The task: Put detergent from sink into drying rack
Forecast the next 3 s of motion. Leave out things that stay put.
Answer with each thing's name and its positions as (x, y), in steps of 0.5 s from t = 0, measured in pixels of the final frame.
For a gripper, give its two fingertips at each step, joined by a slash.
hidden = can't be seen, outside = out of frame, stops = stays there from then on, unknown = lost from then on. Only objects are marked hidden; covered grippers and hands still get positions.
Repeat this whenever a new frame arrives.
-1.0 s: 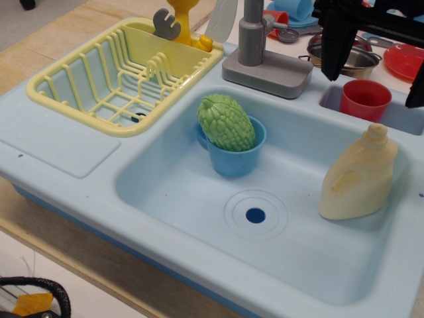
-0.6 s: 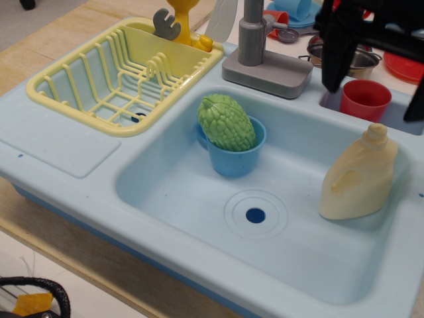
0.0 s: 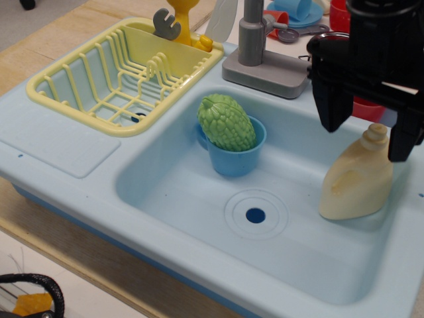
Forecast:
cream detergent bottle: (360, 178) (360, 178) (364, 182) (304, 121) (221, 41) (135, 15) (117, 106)
black robot gripper: (331, 129)/(397, 160) (334, 158)/(394, 184) (341, 174)/(382, 189) (284, 117)/(324, 133) (202, 36)/(239, 53) (117, 8)/(150, 21) (86, 0)/(146, 19)

